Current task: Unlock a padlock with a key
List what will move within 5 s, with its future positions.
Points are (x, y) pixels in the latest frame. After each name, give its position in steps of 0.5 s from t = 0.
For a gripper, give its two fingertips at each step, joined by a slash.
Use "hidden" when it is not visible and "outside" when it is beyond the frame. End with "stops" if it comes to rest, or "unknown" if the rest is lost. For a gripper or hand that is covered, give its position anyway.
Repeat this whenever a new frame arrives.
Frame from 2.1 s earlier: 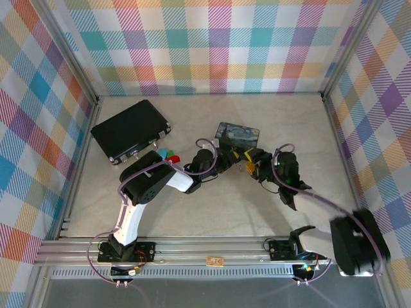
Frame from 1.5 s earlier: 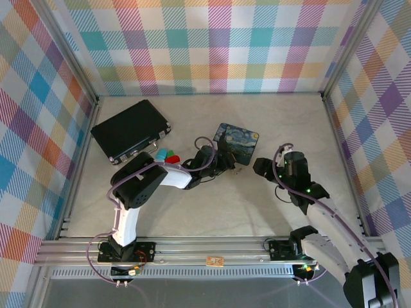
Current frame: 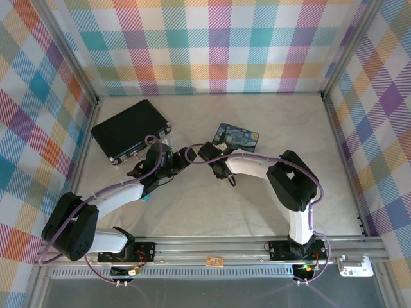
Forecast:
blue Starry Night tin box: (235, 144) (236, 142) (237, 141) (237, 141) (237, 141) (237, 139) (238, 138) (236, 135) (231, 133) stops
robot's left gripper: (185, 159)/(194, 152) (185, 159)/(194, 153) (190, 158)/(198, 153) (196, 156)/(203, 151) (196, 156)/(203, 151) (196, 157)/(203, 152) (203, 156)/(208, 151) (211, 155)/(215, 150) (214, 151)/(217, 147) (215, 147)/(219, 143) (220, 145)/(222, 143)
robot's right gripper: (226, 167)/(233, 165) (229, 166)/(234, 164) (232, 164)/(232, 164) (228, 160)/(239, 155) (231, 163)/(240, 159) (232, 160)/(237, 158) (234, 162)/(236, 161) (233, 159)/(235, 158) (227, 156)/(228, 156) stops

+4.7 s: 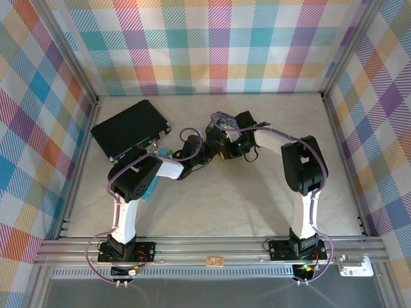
small black padlock: hidden hidden hidden hidden hidden (216, 148) (213, 147) (218, 168) (222, 188) (226, 192) (228, 191)
small silver keys: hidden hidden hidden hidden hidden (221, 152) (218, 151) (221, 173) (224, 196) (227, 201) (229, 201)
robot's left gripper: (218, 148)/(221, 145) (222, 144)/(222, 144) (222, 144)/(222, 144) (221, 144)/(221, 144) (217, 143)/(217, 143) (212, 140)/(212, 140) (209, 140)/(210, 139) (220, 145)/(220, 145) (226, 183)/(227, 183) (219, 181)/(233, 182) (170, 143)/(195, 144)
robot's right gripper: (224, 155)/(225, 155) (225, 155)/(226, 154) (226, 155)/(237, 154) (239, 135)/(254, 139) (238, 135)/(250, 141) (238, 135)/(249, 142) (239, 135)/(251, 143) (243, 135)/(263, 140) (251, 156)/(271, 160) (259, 157)/(281, 160) (279, 150)/(301, 153)

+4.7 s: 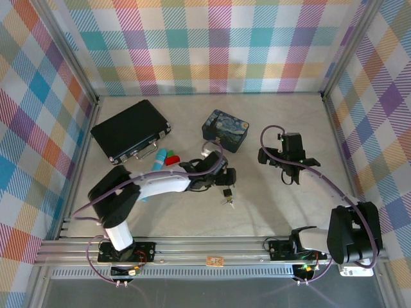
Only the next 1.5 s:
light blue toy microphone: (154, 175) (154, 175) (158, 176) (164, 177)
red block: (172, 160) (172, 160) (177, 161) (183, 163)
green block: (170, 153) (170, 153) (174, 154) (181, 156)
robot's left gripper: (210, 173)/(231, 174) (138, 145)/(163, 144) (113, 160)/(135, 155) (126, 155)/(148, 153)
robot's right gripper: (266, 153)/(289, 156) (282, 151)/(304, 155) (276, 147)/(298, 149) (275, 146)/(297, 147)

